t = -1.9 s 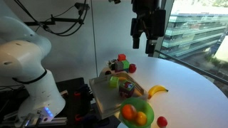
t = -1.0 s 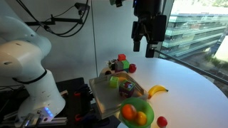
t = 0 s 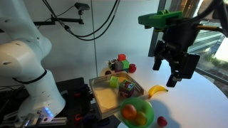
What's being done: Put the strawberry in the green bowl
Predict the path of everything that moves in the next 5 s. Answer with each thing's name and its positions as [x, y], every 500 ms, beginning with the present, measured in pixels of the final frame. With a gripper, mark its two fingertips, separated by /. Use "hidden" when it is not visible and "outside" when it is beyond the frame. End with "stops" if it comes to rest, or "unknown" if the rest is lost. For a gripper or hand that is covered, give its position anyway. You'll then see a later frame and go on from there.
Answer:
gripper: [168, 86]/[155, 71] [175, 104]/[163, 86] [180, 121]/[169, 100] [178, 127]/[170, 106] [177, 127]/[169, 107] outside/[170, 109] [169, 127]/[165, 110] outside/[164, 113] outside/[163, 116] outside/[163, 123] outside/[165, 123]

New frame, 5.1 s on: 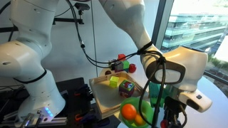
red strawberry: [165, 124] [165, 114] [155, 117] [145, 121] [138, 122] [135, 122] stops
gripper: outside/[166, 122] [168, 121]/[166, 112] [158, 115]/[156, 106] [147, 116]/[144, 106] [143, 116]/[138, 100] [139, 108]/[132, 92] [131, 93]/[123, 81] [123, 81]/[116, 72] [111, 72]/[105, 63] [104, 65]/[100, 57] [103, 60]/[98, 53]

